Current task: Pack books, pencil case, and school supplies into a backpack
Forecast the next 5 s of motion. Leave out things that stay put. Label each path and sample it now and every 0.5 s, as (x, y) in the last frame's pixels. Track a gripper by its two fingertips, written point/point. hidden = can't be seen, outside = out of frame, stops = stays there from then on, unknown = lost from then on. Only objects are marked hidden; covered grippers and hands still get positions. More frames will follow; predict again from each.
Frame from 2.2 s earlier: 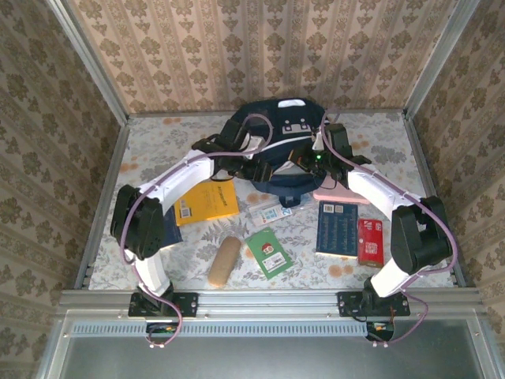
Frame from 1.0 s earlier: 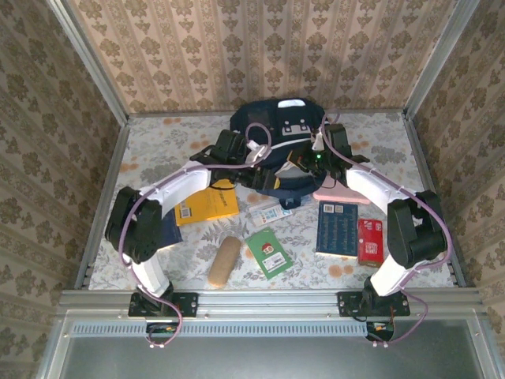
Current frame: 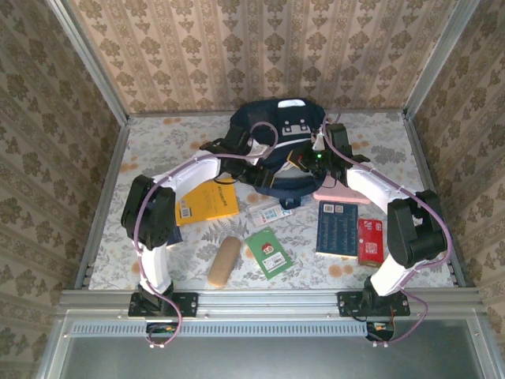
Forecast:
left gripper: (272, 185)/(275, 178) (272, 189)/(275, 184) (267, 190)/(270, 187) (258, 185)/(261, 182) (250, 179)/(252, 176) (246, 170)/(247, 167) (245, 159)/(245, 155) (256, 154)/(257, 147) (278, 158)/(282, 149) (285, 155)/(290, 147) (264, 137)/(266, 131)
right gripper: (288, 159)/(290, 162) (287, 161)/(289, 164) (289, 163)/(290, 167) (291, 161)/(292, 165) (293, 160)/(294, 163) (294, 158)/(295, 161) (294, 156)/(296, 159) (294, 155)/(296, 158) (294, 152)/(296, 156) (292, 149)/(294, 153) (286, 146)/(288, 151)

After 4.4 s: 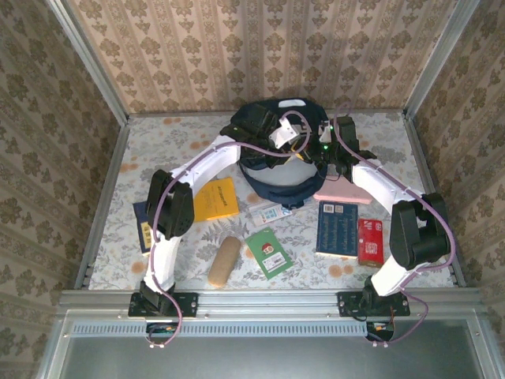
navy backpack: (281, 149) (273, 148) (263, 147) (241, 138) (216, 135) (212, 142) (221, 148) (222, 150) (219, 149) (216, 148) (215, 148)
left gripper: (289, 159)/(294, 150) (268, 141)/(271, 134) (246, 123)/(245, 118) (222, 105)/(221, 101) (204, 101)/(203, 96) (209, 111)/(207, 106) (228, 124)/(226, 119) (233, 135)/(231, 131) (230, 137)/(229, 133) (225, 137)/(225, 133) (224, 137)/(223, 133)
right gripper: (293, 149)/(295, 153) (287, 147)/(289, 151) (281, 147)/(281, 151) (273, 150)/(274, 155) (272, 146)/(272, 152) (279, 152)/(282, 157) (291, 163)/(298, 170) (293, 203)/(302, 206) (250, 234)/(264, 232) (224, 234)/(246, 235) (215, 243)/(241, 249)

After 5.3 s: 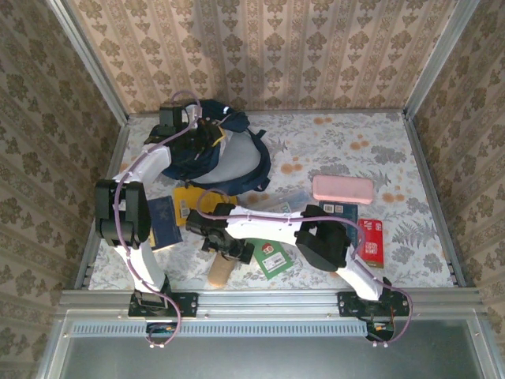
navy backpack: (215, 148) (215, 148) (215, 149) (219, 150) (227, 150) (230, 146) (228, 145) (224, 149) (226, 155) stops
tan glasses case: (224, 261) (227, 254) (246, 217) (254, 174) (247, 141) hidden hidden hidden hidden hidden hidden
left gripper: (224, 137)/(223, 133) (224, 137)/(223, 133) (223, 134)/(222, 130) (227, 126)/(226, 122) (235, 115)/(234, 111) (244, 105)/(243, 101) (244, 106)/(243, 102) (241, 118)/(240, 114) (249, 135)/(248, 131) (252, 142)/(251, 138) (250, 142)/(249, 138)
right gripper: (216, 253)/(237, 258) (218, 246)/(238, 251) (236, 208)/(255, 215) (244, 163)/(262, 172) (239, 130)/(256, 142) (241, 131)/(251, 142) (242, 126)/(251, 136) (252, 130)/(263, 138) (299, 184)/(313, 191) (300, 220)/(318, 220) (260, 246)/(272, 249)

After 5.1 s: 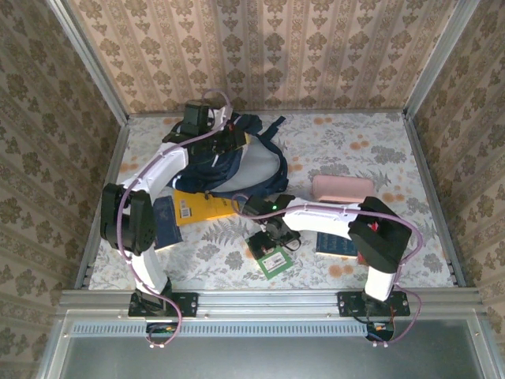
small green book: (269, 253) (264, 256) (264, 256) (262, 257) (268, 249) (282, 227) (294, 200) (295, 184) (292, 174) (286, 162) (287, 142)
left gripper: (249, 142)/(249, 138) (248, 141)/(247, 137) (248, 141)/(247, 137) (248, 141)/(247, 137) (252, 142)/(250, 136) (264, 147)/(261, 137) (284, 156)/(283, 147) (289, 160)/(288, 149) (289, 160)/(289, 152) (281, 150)/(280, 143) (278, 130)/(277, 125)
right gripper: (252, 252)/(263, 255) (249, 259)/(259, 257) (247, 261)/(257, 258) (247, 268)/(256, 264) (254, 262)/(261, 258) (268, 239)/(274, 236) (279, 214)/(282, 211) (279, 196)/(281, 192) (276, 186)/(278, 179) (286, 176)/(291, 180) (292, 152)/(299, 170)

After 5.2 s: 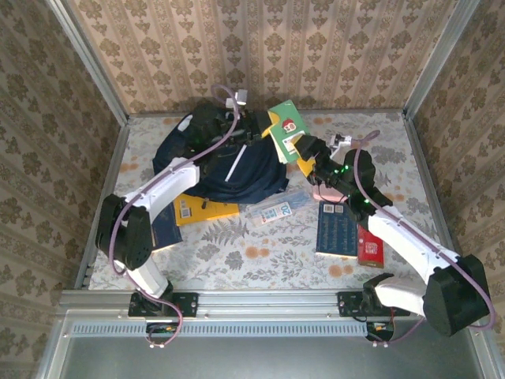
small green book: (289, 132) (287, 131) (292, 136) (302, 147) (312, 161) (317, 167) (319, 166) (318, 166) (315, 168) (312, 170) (307, 170)
left gripper: (279, 121)/(278, 116) (275, 122)/(274, 117) (268, 126)/(267, 119) (259, 130)/(256, 120) (246, 128)/(245, 116) (247, 130)/(246, 118) (253, 140)/(253, 129) (256, 151)/(257, 140) (254, 157)/(256, 148) (248, 150)/(250, 144) (239, 134)/(239, 126)
right gripper: (292, 140)/(300, 163) (290, 139)/(295, 150) (296, 143)/(299, 149) (306, 151)/(308, 156) (313, 163)/(316, 167) (317, 168)/(319, 172) (318, 168)/(321, 172) (317, 168)/(320, 172) (314, 170)/(317, 174) (313, 171)/(315, 175) (309, 171)/(312, 175)

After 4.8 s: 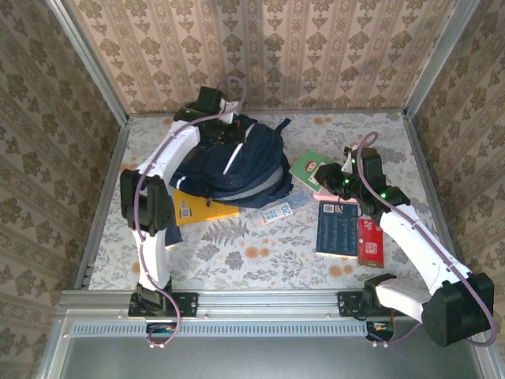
navy backpack: (229, 160) (223, 166) (223, 167) (223, 167) (223, 167) (222, 166) (220, 166) (220, 165) (219, 165) (219, 164) (223, 163)
small green book: (313, 171) (298, 168) (301, 164) (300, 170) (298, 176) (286, 173) (267, 164) (262, 161) (263, 161) (261, 163) (256, 161)
left gripper: (245, 138)/(245, 133) (230, 127)/(230, 117) (245, 133)/(245, 120) (244, 146)/(246, 135) (244, 160)/(247, 150) (246, 161)/(249, 151) (249, 152)/(251, 142) (258, 169)/(263, 157) (252, 171)/(256, 164) (243, 163)/(246, 158) (226, 146)/(228, 141)
right gripper: (314, 172)/(316, 176) (302, 169)/(305, 173) (303, 166)/(305, 170) (302, 171)/(304, 175) (300, 176)/(303, 180) (290, 173)/(292, 177) (272, 164)/(275, 168) (267, 160)/(270, 163) (267, 159)/(270, 163) (267, 162)/(269, 165) (261, 162)/(264, 166)

